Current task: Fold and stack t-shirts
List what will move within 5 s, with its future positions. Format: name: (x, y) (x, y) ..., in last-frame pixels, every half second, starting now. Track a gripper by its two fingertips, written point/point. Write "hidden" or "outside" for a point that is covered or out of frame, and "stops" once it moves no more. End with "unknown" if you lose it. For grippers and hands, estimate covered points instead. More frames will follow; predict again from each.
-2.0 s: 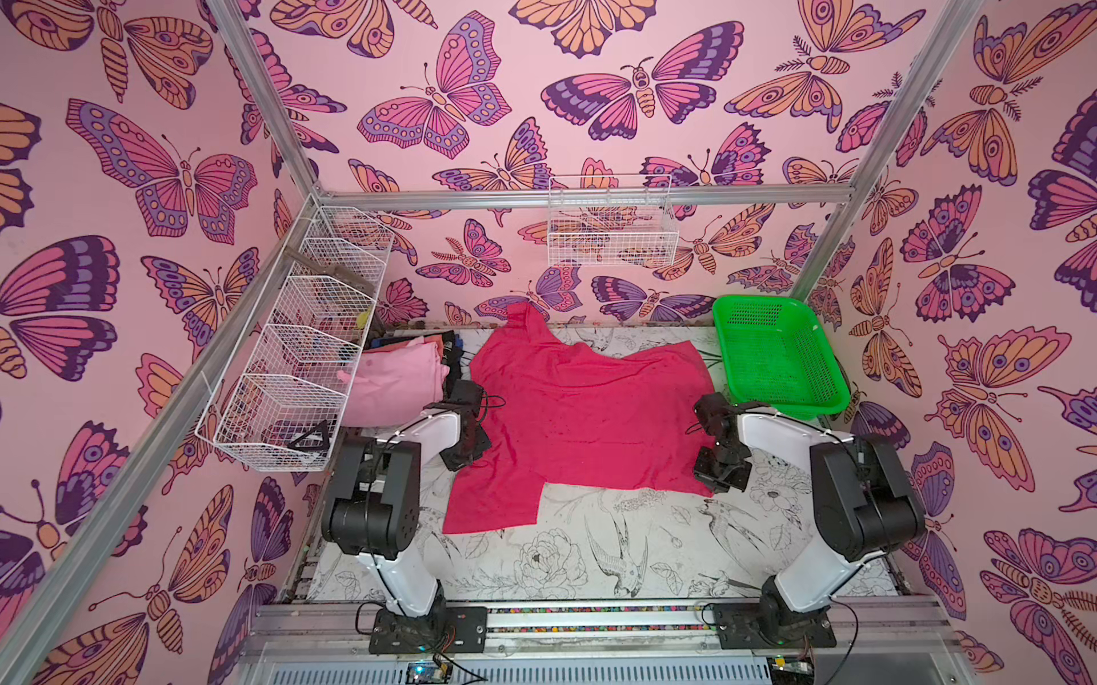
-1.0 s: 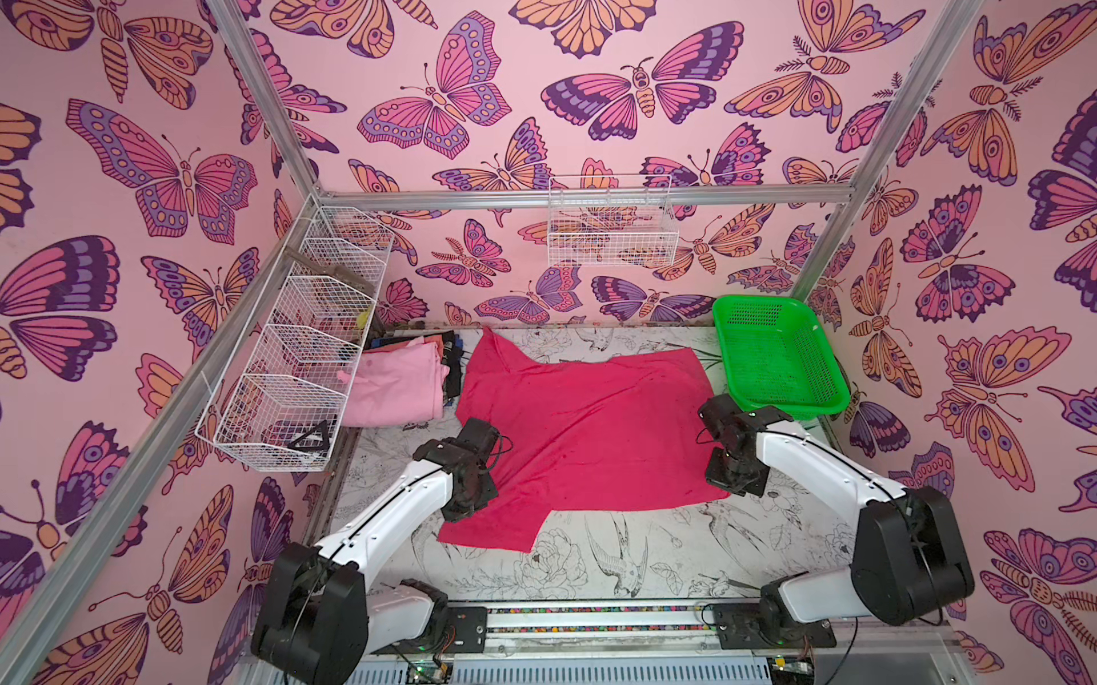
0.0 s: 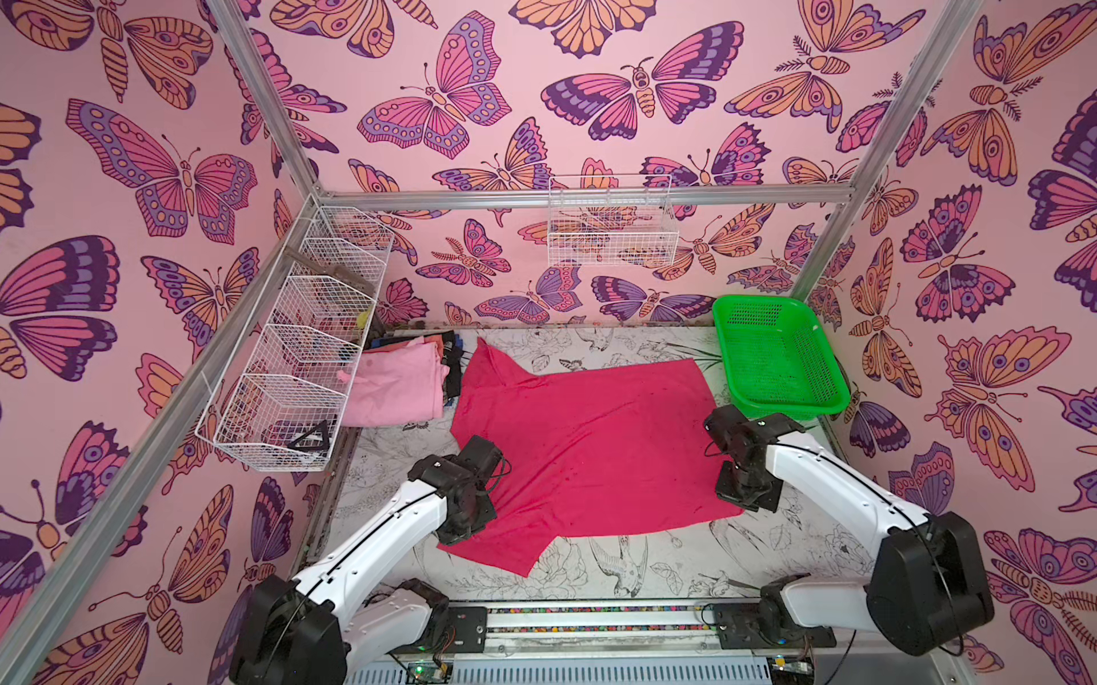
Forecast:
robot's left gripper: (468, 528)/(471, 526) (465, 536)/(468, 535) (450, 545)/(479, 528) (452, 563)/(480, 548) (482, 543)/(489, 541) (486, 553)/(489, 553) (487, 562)/(509, 561) (499, 567)/(511, 566) (508, 568)/(509, 568) (513, 574)/(514, 574) (522, 591)/(523, 591)
robot's right gripper: (744, 506)/(745, 507) (747, 512)/(748, 512) (738, 509)/(759, 516) (678, 474)/(685, 475) (665, 474)/(666, 474) stops

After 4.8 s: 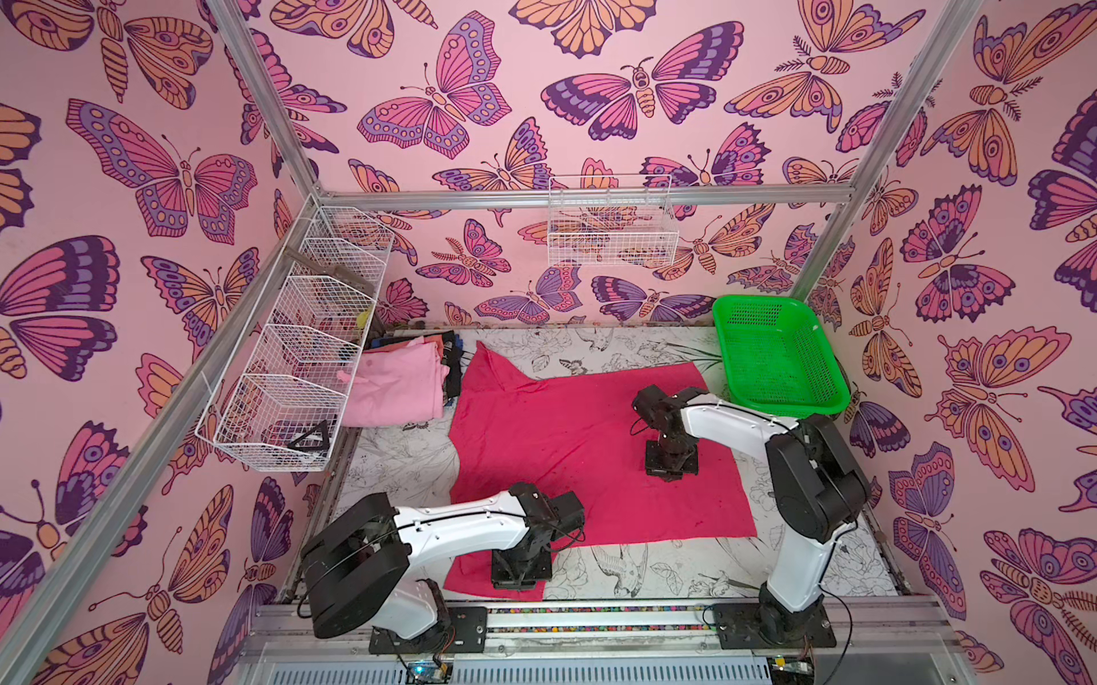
robot's left gripper: (517, 587)/(519, 587) (538, 590)/(539, 590) (540, 597)/(542, 597) (546, 601)/(548, 600) (548, 603)/(559, 602) (558, 573)/(580, 569) (507, 450)/(543, 440) (464, 433)/(499, 420) (464, 434)/(497, 420) (466, 434)/(498, 419) (473, 430)/(504, 416)
robot's right gripper: (666, 479)/(667, 479) (669, 477)/(669, 478) (673, 479)/(673, 479) (674, 481)/(675, 481) (672, 480)/(672, 480) (664, 468)/(672, 468) (665, 416)/(700, 420) (674, 401)/(709, 404) (686, 410)/(720, 413) (686, 417)/(720, 420) (691, 417)/(726, 420)

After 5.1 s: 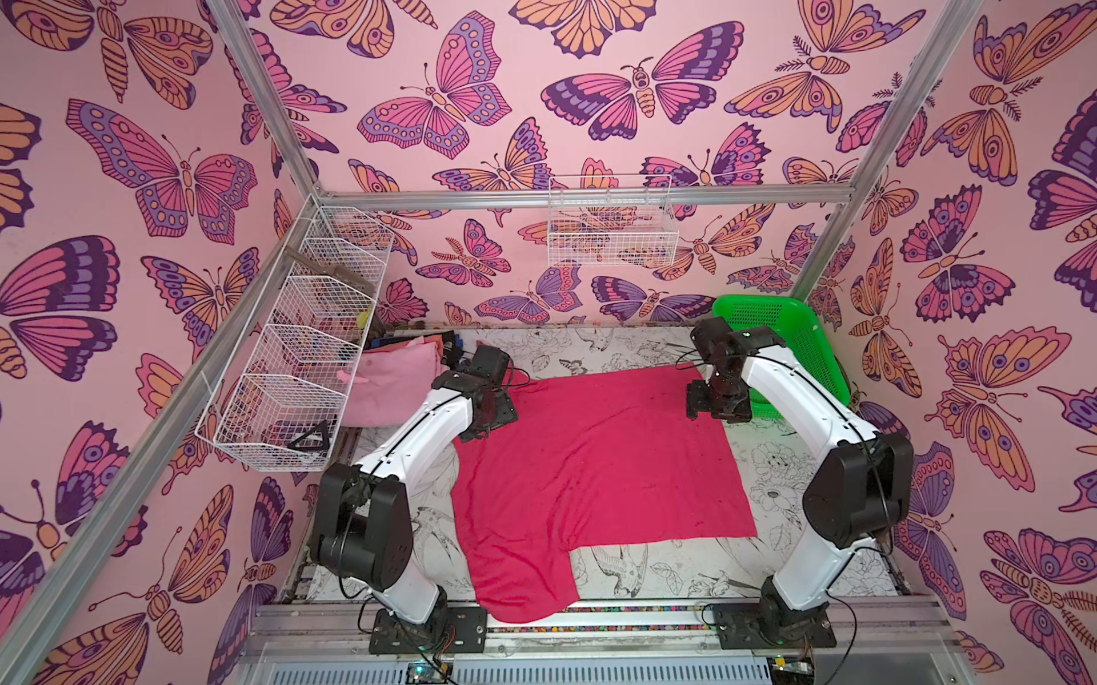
robot's left gripper: (472, 429)/(504, 415) (464, 421)/(496, 407) (471, 399)/(502, 387) (473, 395)/(502, 384) (477, 402)/(506, 390) (480, 403)/(509, 391) (485, 408)/(514, 399) stops
robot's right gripper: (692, 418)/(727, 421) (685, 401)/(720, 403) (670, 366)/(700, 372) (663, 373)/(689, 383) (673, 359)/(698, 370) (675, 362)/(700, 367) stops

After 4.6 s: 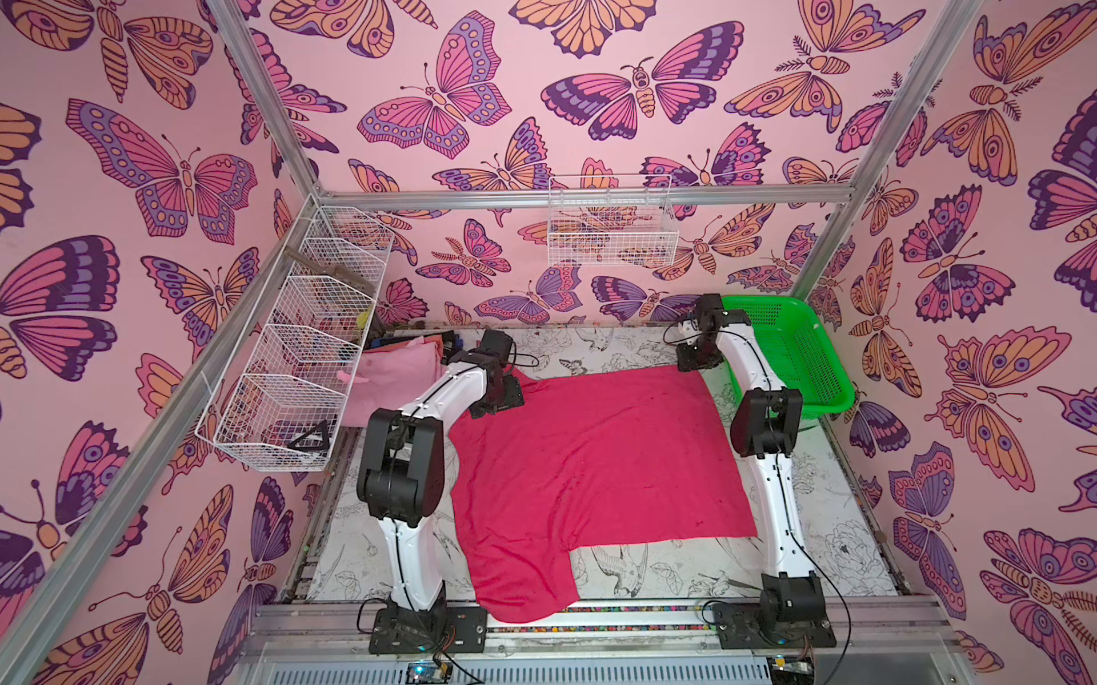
robot's left gripper: (486, 409)/(515, 401) (487, 410)/(515, 402) (487, 410)/(515, 402) (475, 407)/(503, 399) (461, 400)/(487, 391) (459, 397)/(481, 388) (460, 400)/(481, 391) (460, 400)/(480, 391) (459, 399)/(480, 389) (457, 399)/(478, 390) (458, 400)/(472, 394)

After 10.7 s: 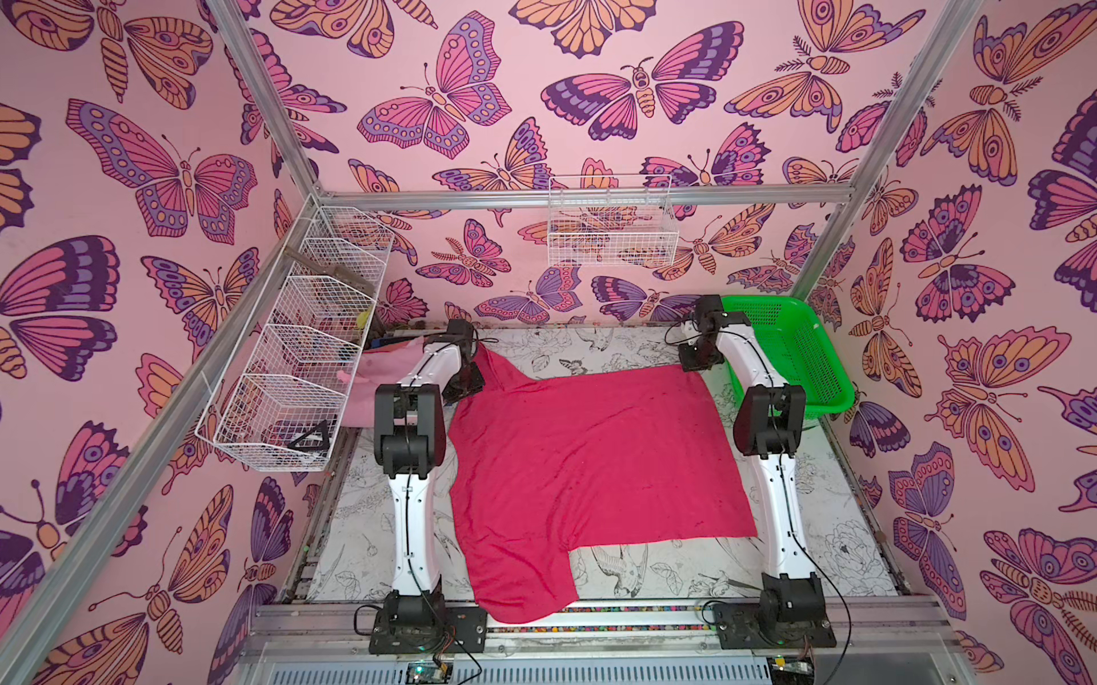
robot's left gripper: (460, 400)/(474, 393) (468, 396)/(469, 396) (468, 397)/(469, 396) (460, 382)/(461, 381) (459, 386)/(460, 385) (457, 388)/(458, 388) (454, 400)/(455, 400) (453, 418)/(453, 418) (459, 432)/(460, 431) (459, 438)/(460, 437) (459, 441)/(460, 440)
robot's right gripper: (688, 366)/(689, 366) (688, 366)/(689, 366) (688, 366)/(689, 366) (689, 367)/(689, 367) (691, 367)/(691, 367) (695, 361)/(695, 361) (697, 374)/(697, 374) (708, 384)/(708, 383) (713, 395)/(714, 395) stops

